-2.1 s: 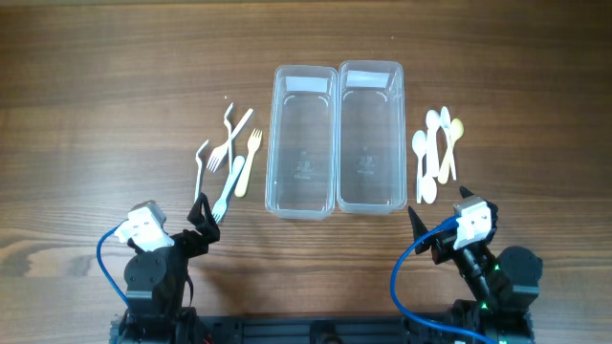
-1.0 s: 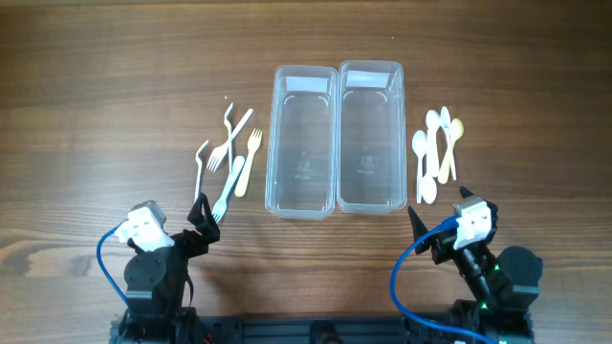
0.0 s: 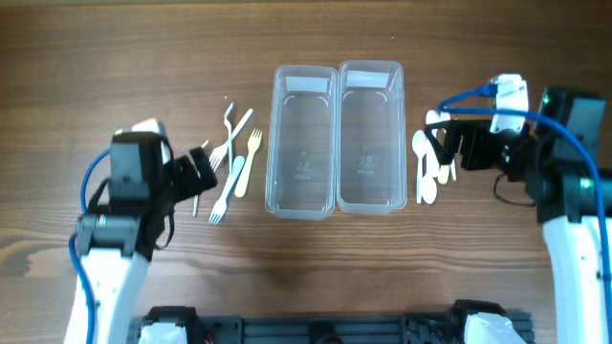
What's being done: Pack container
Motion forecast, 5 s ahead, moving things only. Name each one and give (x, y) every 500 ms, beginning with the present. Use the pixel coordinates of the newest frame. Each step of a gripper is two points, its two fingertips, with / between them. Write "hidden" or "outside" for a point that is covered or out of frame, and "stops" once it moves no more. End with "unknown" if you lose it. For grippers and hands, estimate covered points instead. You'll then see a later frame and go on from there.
thin white plastic spoon: (448, 141) (449, 142) (450, 142) (451, 142) (455, 140) (452, 141) (450, 141) (438, 129) (393, 101) (369, 141) (379, 151)
robot's right gripper: (428, 129)/(473, 126) (428, 146)/(462, 155) (442, 145)/(462, 150) (448, 145)/(457, 147) (455, 141)/(456, 142) (452, 144)/(458, 146) (444, 133)/(456, 135) (446, 141)/(447, 142) (372, 107)/(373, 108) (357, 120)/(371, 121) (460, 138)/(474, 146)

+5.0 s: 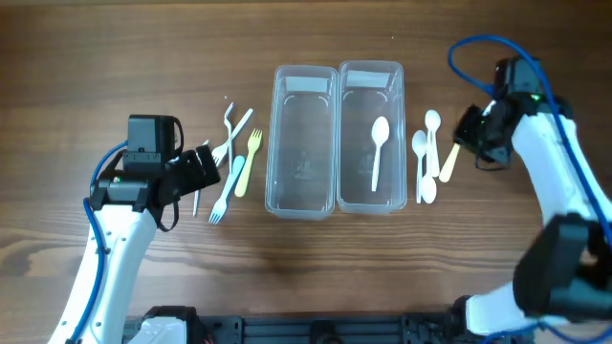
yellow plastic spoon: (455, 151) (453, 146) (446, 130) (445, 129) (445, 129) (445, 129) (449, 133) (450, 121) (404, 109) (347, 154) (347, 154)
robot's right gripper: (460, 138)/(474, 146) (453, 155)/(457, 157) (445, 111)/(445, 111) (427, 120)/(440, 129) (447, 123)/(461, 135) (444, 122)/(460, 131) (446, 120)/(459, 130) (453, 136)/(455, 137) (377, 108)/(380, 109) (401, 88)/(436, 93) (424, 141)/(450, 146)

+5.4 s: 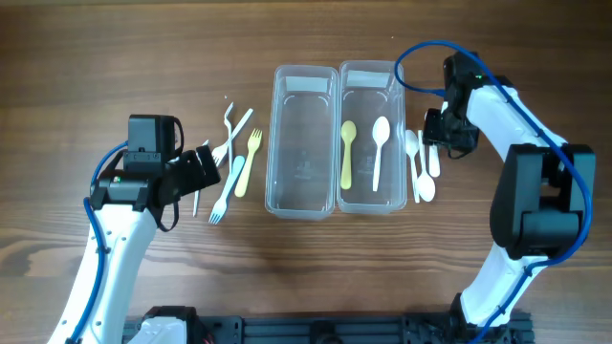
wide-handled white plastic spoon: (433, 142) (434, 143) (424, 139) (374, 128) (362, 163) stops
thin white plastic spoon: (425, 169) (424, 169) (424, 169) (424, 169) (424, 169) (424, 169) (422, 163) (400, 138) (373, 163) (367, 168) (367, 168)
robot's right gripper: (431, 140)/(451, 144) (429, 142)/(441, 142) (437, 127)/(440, 127) (361, 141)/(368, 142) (435, 105)/(469, 112) (420, 161)/(440, 165) (429, 164)/(430, 164) (401, 129)/(402, 130) (374, 133)/(397, 133) (421, 155)/(435, 160) (410, 166)/(421, 168)

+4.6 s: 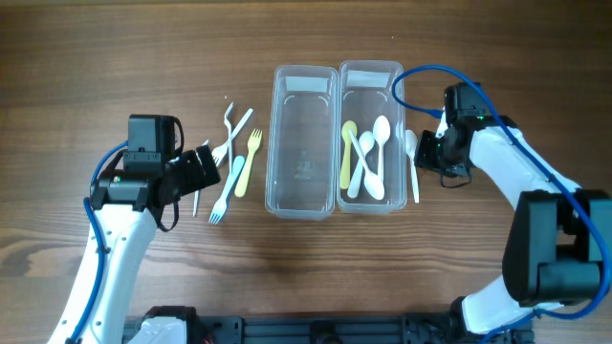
thin white plastic spoon: (413, 162) (415, 162) (425, 159) (424, 138) (373, 143) (370, 162) stops
robot's left gripper: (162, 181)/(209, 166) (162, 181)/(209, 166) (162, 181)/(209, 166) (162, 181)/(209, 165) (162, 181)/(209, 166) (162, 181)/(209, 166) (171, 184)/(217, 168) (175, 184)/(221, 169) (175, 181)/(220, 166) (175, 181)/(221, 166) (181, 179)/(228, 173)
robot's right gripper: (418, 159)/(433, 164) (411, 165)/(420, 167) (425, 164)/(428, 165) (432, 126)/(433, 126) (366, 149)/(386, 150) (473, 93)/(533, 103) (502, 93)/(559, 115) (495, 94)/(551, 114) (519, 67)/(584, 87) (519, 132)/(590, 144) (507, 150)/(575, 162)

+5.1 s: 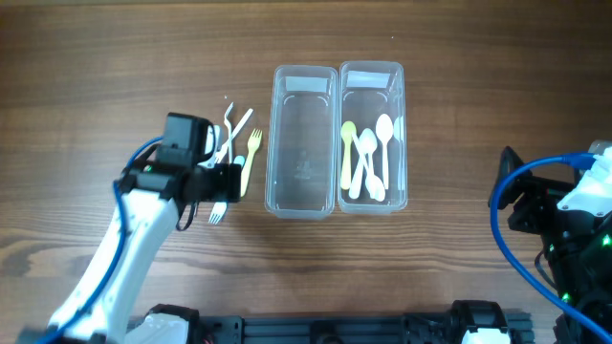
white plastic fork: (199, 177) (199, 177) (196, 172) (243, 141) (287, 149) (306, 166) stops
white plastic fork: (229, 139) (229, 139) (229, 139) (229, 139) (229, 139) (229, 139) (229, 139) (228, 141) (262, 146) (311, 151) (319, 157)
robot's left gripper: (194, 181)/(236, 183) (186, 175)/(212, 176) (199, 180)/(200, 180) (239, 126)/(239, 126) (293, 155)/(314, 158) (209, 110)/(227, 107) (226, 131)/(236, 130) (229, 134)/(232, 134) (253, 94)/(253, 94) (298, 133)/(324, 137) (201, 124)/(225, 134)

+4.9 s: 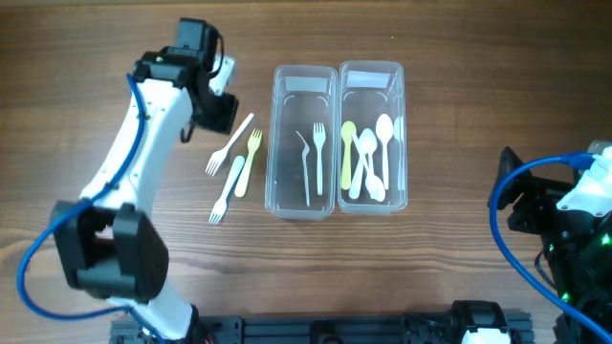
white plastic fork: (305, 167) (305, 167) (305, 167) (305, 167) (305, 167) (305, 167) (305, 167) (305, 167) (298, 169) (292, 170) (292, 170)
white plastic fork: (228, 146) (222, 142) (219, 136) (283, 140) (289, 165) (282, 168) stops
light blue plastic fork: (227, 191) (227, 191) (227, 191) (227, 191) (227, 191) (227, 191) (227, 191) (264, 161) (297, 152) (302, 166) (302, 166)
robot's left gripper: (202, 114)/(230, 121) (218, 137)/(232, 144) (223, 136)/(223, 136) (309, 139)/(309, 139) (230, 131)/(269, 140) (213, 189)/(236, 196) (222, 192)/(232, 195) (231, 156)/(232, 156) (310, 153)/(318, 153) (222, 133)/(257, 133) (230, 155)/(250, 161)

